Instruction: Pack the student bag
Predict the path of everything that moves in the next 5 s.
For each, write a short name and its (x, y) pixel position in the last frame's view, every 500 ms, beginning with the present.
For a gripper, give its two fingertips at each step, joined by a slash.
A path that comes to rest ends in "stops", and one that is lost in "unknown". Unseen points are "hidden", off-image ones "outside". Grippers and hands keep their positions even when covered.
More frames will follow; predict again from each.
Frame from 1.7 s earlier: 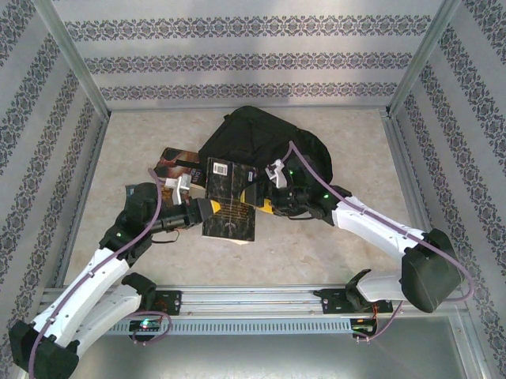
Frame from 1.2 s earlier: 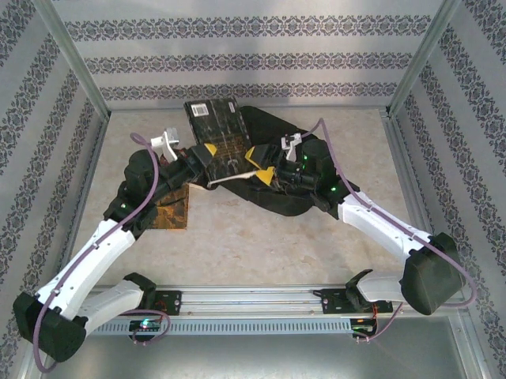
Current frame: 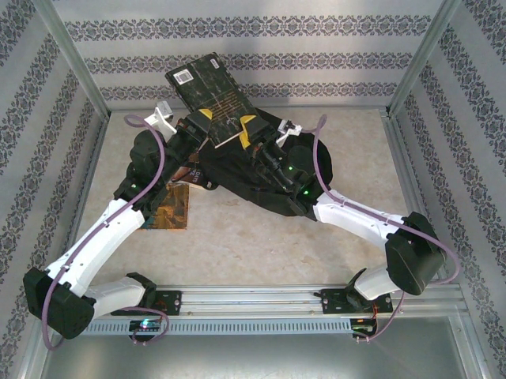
black paperback book: (213, 100) (216, 101) (244, 115) (301, 151) (340, 184) (346, 194) (351, 188) (339, 179) (320, 177) (316, 179) (313, 183)
black backpack: (266, 160) (266, 160) (266, 160) (266, 160) (266, 160) (266, 160) (259, 166) (254, 172) (254, 176) stops
robot's left gripper: (208, 115)/(210, 113) (211, 116)/(212, 114) (219, 123)/(220, 121) (241, 138)/(253, 134) (259, 135)/(275, 138) (272, 153)/(274, 154) (266, 142)/(267, 142) (262, 146)/(263, 146) (269, 142)/(285, 147) (287, 160)/(307, 169) (292, 166)/(313, 176)
robot's right gripper: (244, 118)/(242, 126) (241, 113)/(240, 120) (243, 114)/(243, 117) (322, 150)/(323, 154) (347, 190)/(349, 194) (351, 193)/(354, 197) (360, 180)/(363, 184) (340, 177)/(342, 181) (326, 171)/(327, 175) (319, 176)/(320, 179) (319, 174)/(319, 177)

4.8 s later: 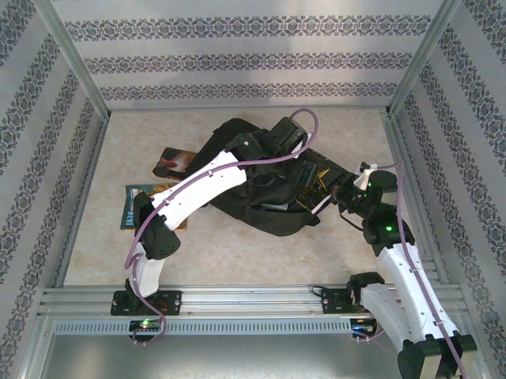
black paperback book: (315, 179) (310, 187) (305, 195) (294, 193) (278, 186) (263, 178) hidden hidden hidden hidden hidden
black backpack: (256, 177) (255, 177) (255, 177) (254, 177) (254, 178) (253, 178) (252, 178) (252, 178) (254, 181) (257, 185) (257, 187)
robot's left gripper: (290, 165)/(311, 175) (292, 167)/(308, 174) (285, 154)/(285, 154) (258, 139)/(259, 139) (260, 137)/(260, 137) (263, 139)/(264, 139) (265, 139)/(266, 139) (263, 135)/(264, 135) (261, 146)/(262, 146) (267, 170)/(268, 170) (263, 176)/(284, 179)
robot's right gripper: (319, 175)/(320, 178) (318, 173)/(319, 177) (319, 191)/(321, 194) (306, 182)/(308, 185) (291, 182)/(292, 185) (274, 174)/(275, 177) (259, 163)/(262, 170) (261, 163)/(269, 172) (285, 177)/(295, 184) (322, 179)/(335, 185) (323, 182)/(338, 187)

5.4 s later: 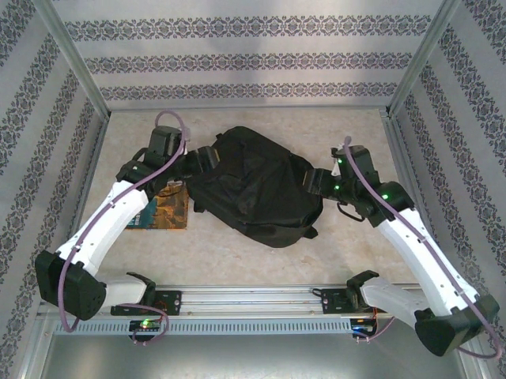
black backpack: (255, 187) (255, 187) (255, 187) (255, 187) (255, 187) (261, 176) (272, 158) (274, 155) stops
teal and orange magazine: (155, 207) (155, 207) (159, 216) (168, 225) (180, 231) (190, 234) (199, 236) (201, 237) (201, 237) (211, 235) (212, 238)
robot's left gripper: (195, 165)/(215, 158) (164, 202)/(178, 188) (173, 216)/(182, 204) (177, 234)/(184, 227) (194, 240)/(200, 236) (207, 245)/(211, 244) (206, 247)/(217, 245) (183, 262)/(189, 259) (180, 265)/(187, 262) (184, 257)/(191, 254) (197, 236)/(204, 233)
robot's right gripper: (309, 179)/(324, 183) (284, 185)/(299, 187) (281, 185)/(296, 186) (244, 198)/(258, 196) (220, 213)/(232, 209) (230, 199)/(241, 198) (238, 183)/(248, 181) (214, 201)/(225, 198) (217, 218)/(228, 214) (231, 231)/(240, 227) (231, 234)/(242, 230)

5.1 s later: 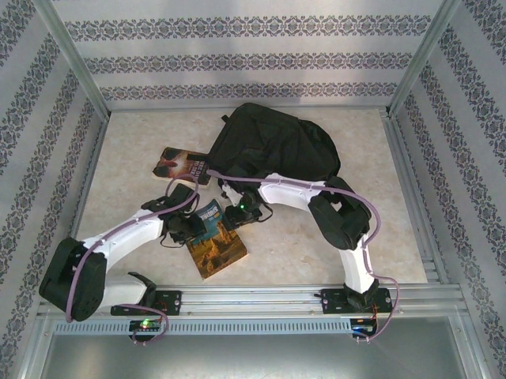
teal and orange magazine: (212, 238) (212, 238) (211, 238) (210, 238) (217, 213) (225, 191) (235, 175) (234, 168) (226, 150) (218, 133) (217, 126)
robot's left gripper: (196, 236)/(203, 233) (184, 249)/(190, 245) (187, 249)/(192, 245) (186, 248)/(193, 244) (183, 230)/(200, 220) (204, 199)/(218, 190) (222, 184)/(230, 174) (231, 171)/(232, 170) (232, 168)/(233, 167) (208, 138)/(209, 136) (204, 120)/(204, 119)
robot's right gripper: (229, 229)/(240, 225) (221, 226)/(230, 224) (221, 228)/(229, 227) (225, 225)/(225, 225) (230, 209)/(232, 209) (239, 181)/(240, 182) (251, 166)/(251, 166) (259, 167)/(260, 168) (259, 161)/(268, 167) (264, 148)/(271, 165) (248, 137)/(250, 155)

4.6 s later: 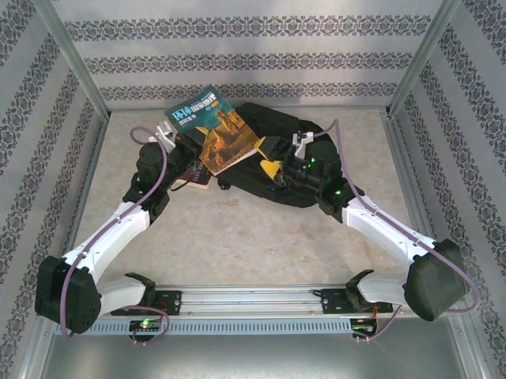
black backpack: (274, 155) (274, 155) (274, 155) (274, 155) (274, 155) (274, 155) (272, 156) (264, 162) (257, 169) stops
teal and orange magazine: (216, 130) (217, 126) (218, 122) (230, 119) (286, 134) (338, 180) (353, 183) (354, 183) (354, 183) (352, 189) (345, 180)
robot's left gripper: (206, 132)/(206, 131) (204, 120)/(204, 118) (211, 122)/(211, 120) (211, 122)/(211, 120) (233, 120)/(242, 112) (282, 157)/(295, 159) (273, 170)/(284, 173) (251, 171)/(266, 177) (273, 173)/(298, 181) (277, 187)/(279, 187) (270, 159)/(270, 159)
robot's right gripper: (257, 145)/(262, 162) (243, 139)/(245, 158) (234, 126)/(234, 137) (237, 125)/(237, 127) (306, 134)/(308, 136) (347, 182)/(350, 184) (365, 177)/(368, 179) (363, 174)/(366, 177) (361, 180)/(364, 182) (358, 185)/(361, 188) (351, 178)/(353, 180)

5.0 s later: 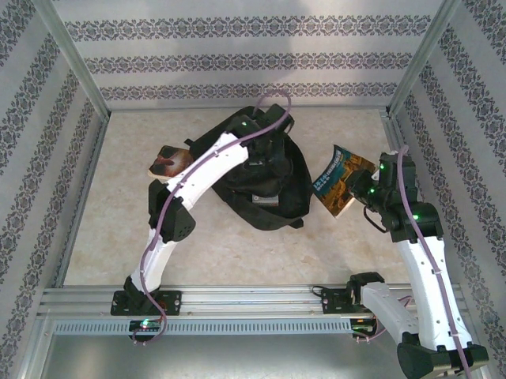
teal and orange magazine: (345, 180) (330, 175) (314, 171) (308, 167) (306, 170) (306, 171) (294, 185) (281, 184) (277, 175) hidden hidden
robot's left gripper: (270, 159)/(270, 159) (259, 154)/(259, 153) (241, 151)/(265, 150) (258, 168)/(281, 179) (261, 166)/(275, 174) (266, 161)/(267, 161) (254, 137)/(255, 137) (258, 136)/(259, 136) (260, 139)/(260, 139) (267, 141)/(267, 141) (274, 141)/(274, 141)
robot's right gripper: (351, 178)/(354, 180) (330, 174)/(332, 176) (311, 170)/(311, 173) (314, 168)/(314, 171) (313, 171)/(312, 174) (316, 173)/(316, 176) (312, 190)/(312, 193) (295, 187)/(296, 189) (290, 169)/(291, 171) (274, 162)/(275, 165) (252, 150)/(257, 160)

